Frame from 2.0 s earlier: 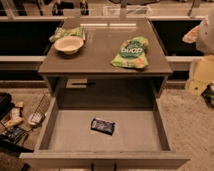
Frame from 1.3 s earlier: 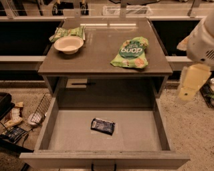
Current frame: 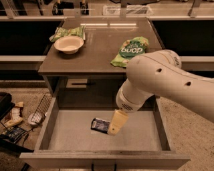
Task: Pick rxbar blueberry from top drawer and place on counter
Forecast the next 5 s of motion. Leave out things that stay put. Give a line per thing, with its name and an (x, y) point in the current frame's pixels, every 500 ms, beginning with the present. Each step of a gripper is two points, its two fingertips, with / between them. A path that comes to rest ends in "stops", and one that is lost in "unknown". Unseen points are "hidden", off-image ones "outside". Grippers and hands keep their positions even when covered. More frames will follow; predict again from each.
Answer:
dark blue rxbar blueberry bar: (103, 126) (103, 126) (103, 126) (103, 126) (103, 126) (103, 126) (103, 126) (103, 126) (103, 121) (103, 114) (103, 107)
robot gripper with yellow fingers: (111, 134)/(116, 117) (109, 135)/(114, 118) (104, 138)/(109, 120) (96, 143)/(104, 122) (95, 144)/(104, 123) (96, 143)/(106, 123) (94, 140)/(106, 122) (96, 132)/(102, 122) (97, 125)/(101, 117) (97, 118)/(100, 109) (97, 111)/(100, 102)

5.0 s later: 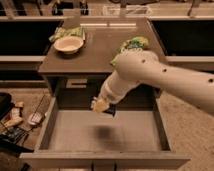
dark blue rxbar blueberry bar: (103, 107) (99, 86) (97, 58) (101, 33) (104, 23) (104, 21) (106, 16) (114, 16) (115, 24) (112, 31) (105, 36)
robot gripper with yellow fingers: (97, 111)/(100, 102) (93, 91)/(96, 82) (91, 63)/(94, 53) (93, 36)/(97, 28) (96, 26)/(100, 18) (95, 25)/(99, 17) (98, 19)/(101, 12) (106, 18)/(110, 11) (108, 24)/(112, 19) (106, 31)/(109, 26) (100, 35)/(103, 31)

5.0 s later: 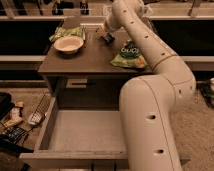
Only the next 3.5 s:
robot gripper with yellow fingers: (100, 35)/(103, 31) (99, 36)/(103, 31) (99, 36)/(103, 32) (92, 39)/(104, 31) (91, 37)/(105, 28) (97, 26)/(111, 19) (110, 5)/(123, 1) outside

